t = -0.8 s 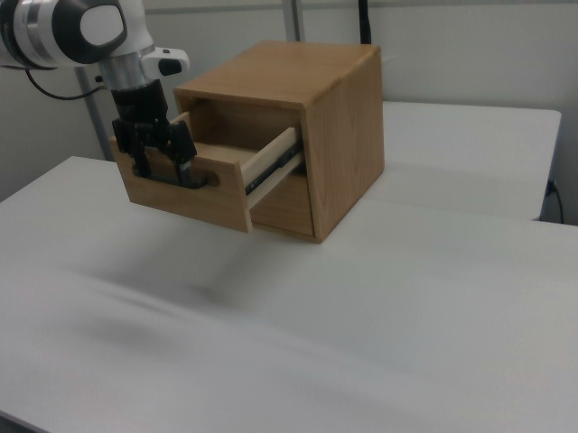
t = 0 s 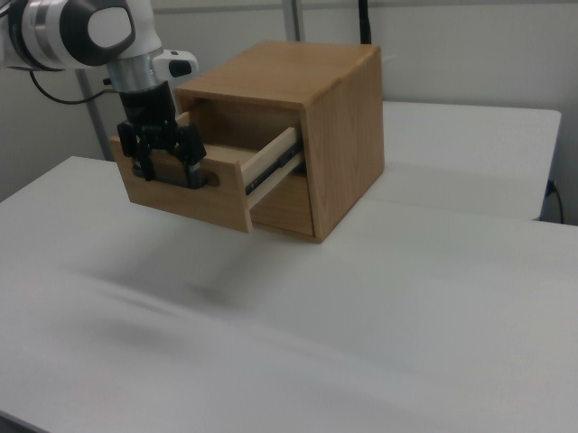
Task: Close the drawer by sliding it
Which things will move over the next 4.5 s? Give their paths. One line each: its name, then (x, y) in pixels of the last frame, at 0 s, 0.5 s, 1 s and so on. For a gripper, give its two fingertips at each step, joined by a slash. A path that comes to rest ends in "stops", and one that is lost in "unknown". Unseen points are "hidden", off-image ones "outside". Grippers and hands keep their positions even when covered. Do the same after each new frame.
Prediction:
wooden drawer with black handle: (213, 168) (213, 168) (213, 168) (213, 168) (213, 168) (226, 157) (243, 143) (258, 131) (265, 124) (267, 122)
gripper: (194, 184)/(154, 180) (196, 190)/(156, 186) (195, 187)/(157, 184) (180, 190)/(170, 189) (157, 191)/(157, 191) (161, 189)/(161, 189) (192, 172)/(192, 172) (219, 156)/(218, 156) (230, 150)/(230, 150) (222, 151)/(221, 151)

